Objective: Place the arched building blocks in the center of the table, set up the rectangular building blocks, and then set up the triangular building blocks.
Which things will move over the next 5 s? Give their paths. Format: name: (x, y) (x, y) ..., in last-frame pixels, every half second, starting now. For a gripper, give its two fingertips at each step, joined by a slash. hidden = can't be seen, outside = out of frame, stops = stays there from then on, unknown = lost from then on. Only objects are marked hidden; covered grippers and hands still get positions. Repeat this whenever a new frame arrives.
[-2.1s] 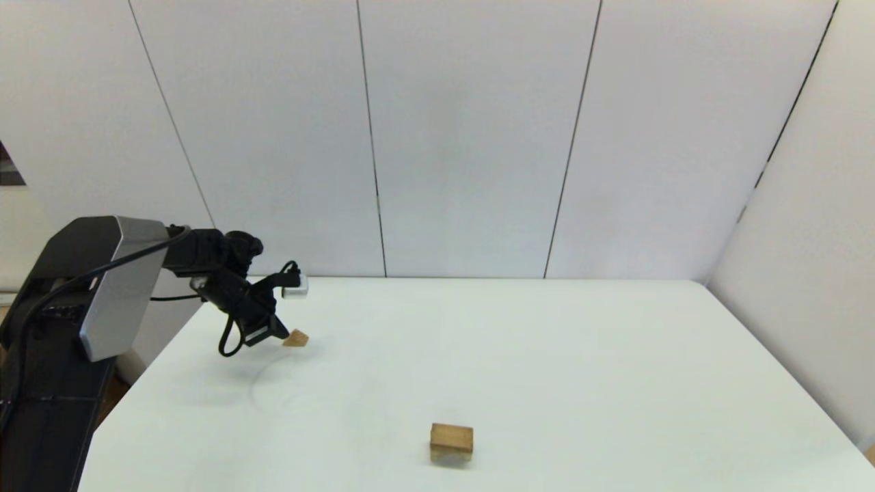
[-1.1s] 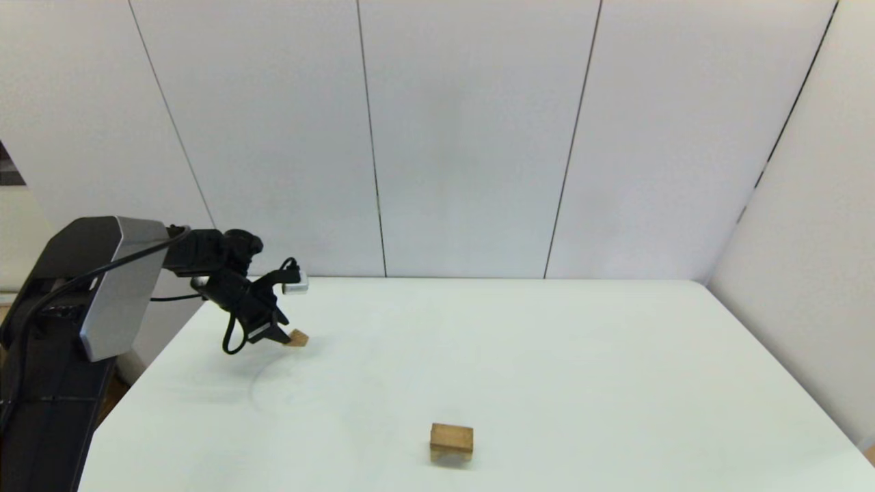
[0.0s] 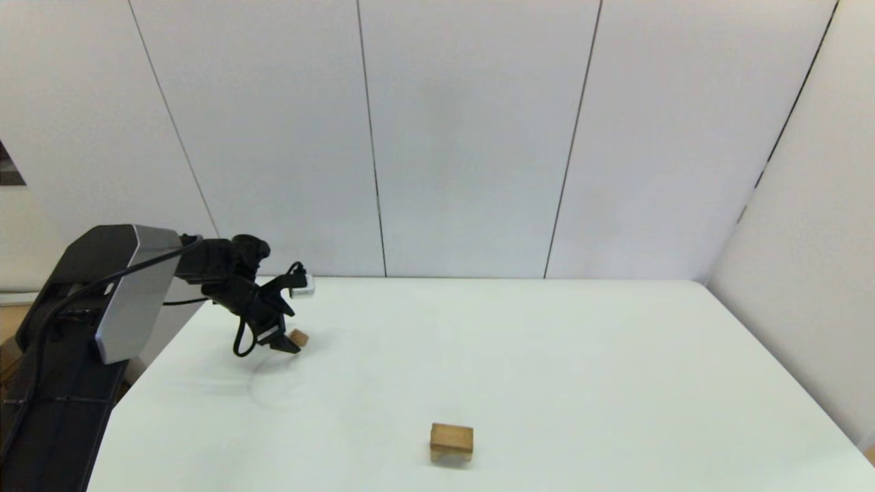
triangular wooden block: (295, 339) (295, 339) (294, 339) (293, 339) (306, 327) (355, 327) (422, 355) (436, 395) (458, 421) (455, 437) (446, 432)
robot's left gripper: (291, 316)/(298, 350) (292, 323)/(297, 347) (294, 332)/(295, 339) (294, 332)/(296, 339) (295, 325)/(296, 331) (356, 301)/(357, 309) (426, 349)/(428, 360) (439, 385)/(442, 398) (459, 407)/(462, 420) (460, 422)/(463, 435) (447, 419)/(449, 431)

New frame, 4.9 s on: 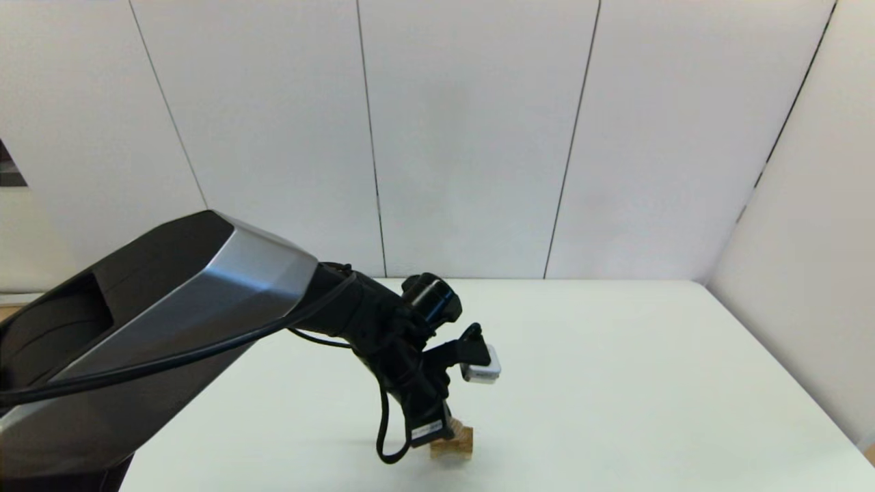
robot's left gripper: (448, 418)/(450, 431) (448, 418)/(450, 431) (452, 414)/(455, 426) (451, 417)/(453, 429) (451, 415)/(454, 428) (451, 418)/(453, 431) (450, 420)/(452, 433) (450, 418)/(452, 436) (451, 400)/(457, 447) (434, 306)/(449, 357) (315, 207)/(351, 259)

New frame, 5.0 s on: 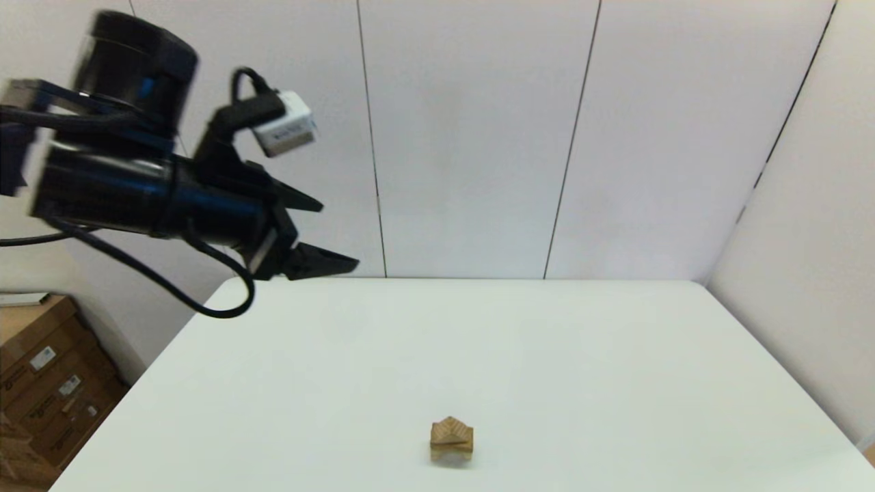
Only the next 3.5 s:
robot's left gripper: (315, 207)/(351, 259) outside/(66, 175) outside outside outside outside stops

